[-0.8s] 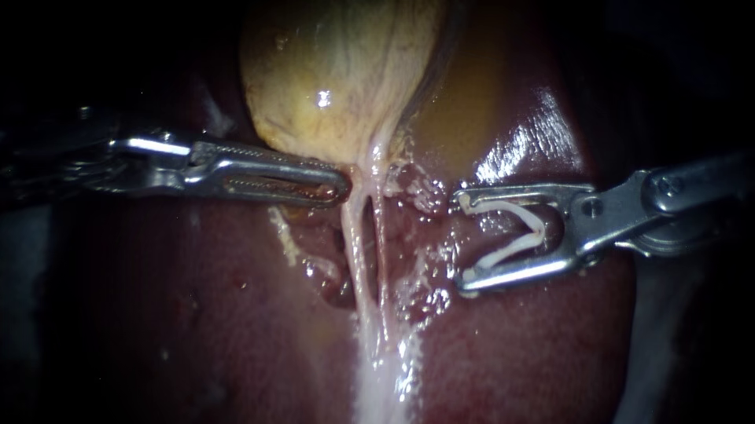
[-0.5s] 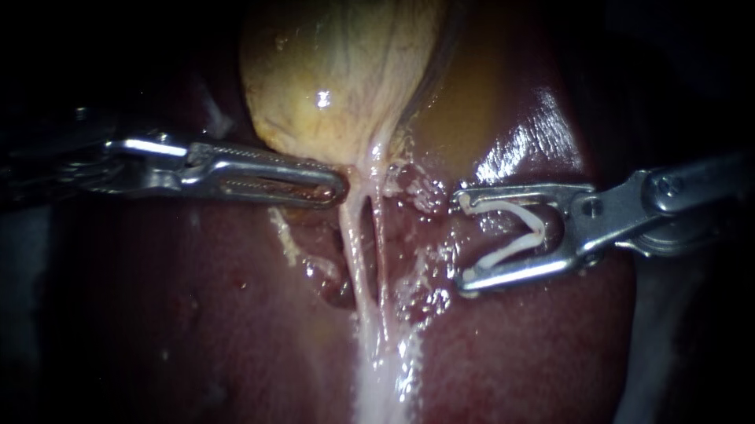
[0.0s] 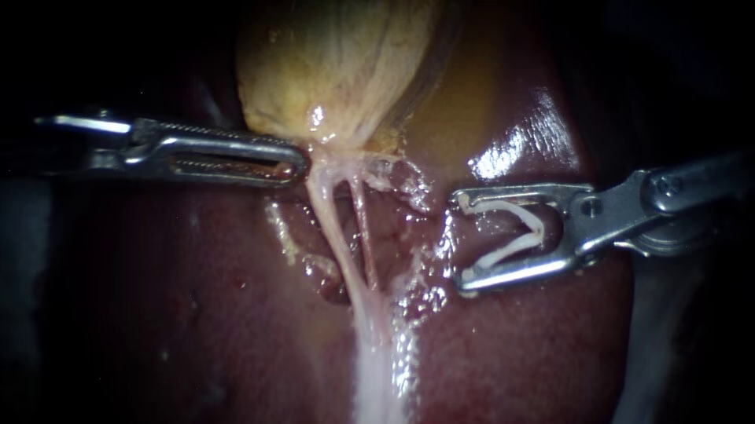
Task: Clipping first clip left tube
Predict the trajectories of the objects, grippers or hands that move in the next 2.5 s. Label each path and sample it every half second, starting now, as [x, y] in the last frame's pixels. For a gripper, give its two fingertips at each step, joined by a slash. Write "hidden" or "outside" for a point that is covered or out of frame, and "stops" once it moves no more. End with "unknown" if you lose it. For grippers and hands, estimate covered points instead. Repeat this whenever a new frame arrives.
white surgical clip: [508, 233] [491, 238] [449, 248] [408, 259] [379, 279] [357, 305]
left gripper: [308, 158]/[304, 171] [302, 164]/[298, 177] [304, 167]/[301, 180] [307, 171]/[303, 184] [310, 173]/[306, 186] [313, 175]/[309, 188]
right gripper: [454, 197]/[458, 284] [436, 203]/[442, 290] [399, 214]/[400, 298] [362, 226]/[357, 306] [334, 248]/[329, 326] [312, 276]/[311, 352]

